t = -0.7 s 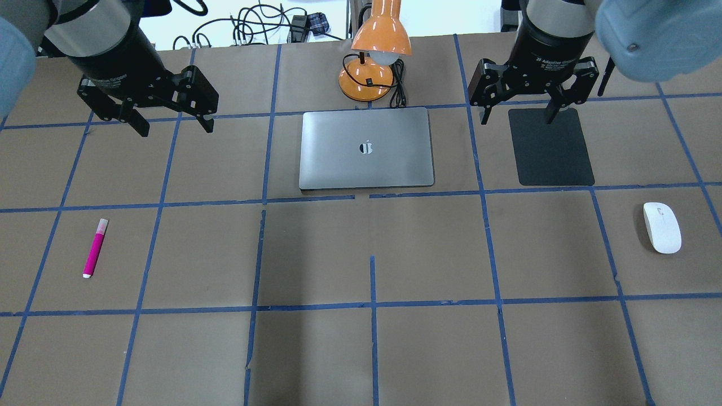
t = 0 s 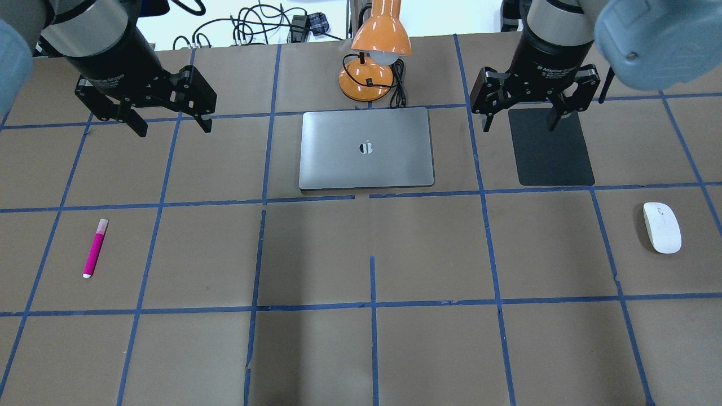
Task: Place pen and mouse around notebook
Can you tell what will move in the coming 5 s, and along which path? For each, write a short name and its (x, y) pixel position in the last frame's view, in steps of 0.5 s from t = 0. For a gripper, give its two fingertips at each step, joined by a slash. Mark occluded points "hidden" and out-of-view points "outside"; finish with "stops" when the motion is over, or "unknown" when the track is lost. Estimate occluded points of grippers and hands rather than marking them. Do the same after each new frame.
pink marker pen: (96, 248) (96, 248) (96, 248) (96, 248) (96, 248) (97, 247) (97, 227) (135, 199) (225, 193) (295, 212) (353, 236)
white computer mouse: (662, 227) (662, 227) (662, 227) (662, 227) (662, 227) (662, 227) (662, 225) (647, 204) (608, 156) (581, 150) (561, 153)
robot's left gripper: (145, 131)/(205, 127) (67, 155)/(123, 153) (45, 213)/(89, 218) (73, 240)/(110, 247) (83, 244)/(107, 248) (91, 245)/(98, 246) (76, 225)/(84, 224) (124, 192)/(132, 189) (225, 192)/(231, 186) (314, 221)/(317, 215) (357, 243)/(358, 236)
robot's right gripper: (489, 129)/(547, 129) (541, 138)/(596, 139) (616, 172)/(662, 168) (646, 210)/(689, 205) (643, 222)/(685, 219) (641, 227)/(680, 224) (644, 228)/(671, 225) (648, 209)/(675, 205) (594, 153)/(622, 149) (552, 148)/(577, 147) (547, 153)/(572, 152)

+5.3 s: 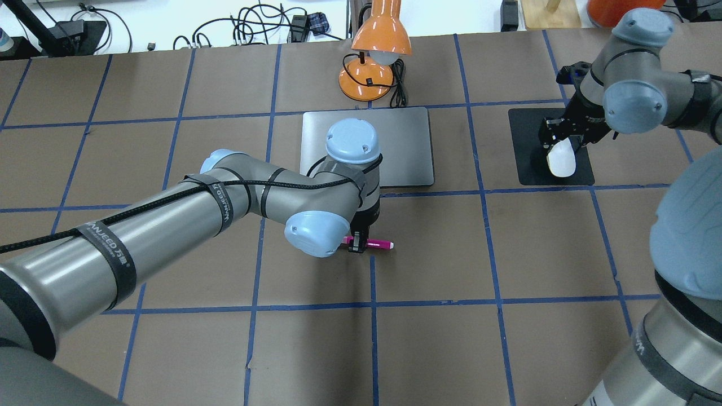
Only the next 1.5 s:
robot's left gripper: (362, 247)/(364, 239) (349, 244)/(364, 213) (273, 208)/(320, 192) (193, 164)/(248, 158)
robot's right gripper: (545, 154)/(569, 154) (542, 141)/(580, 141) (519, 126)/(563, 124) (473, 146)/(528, 143)

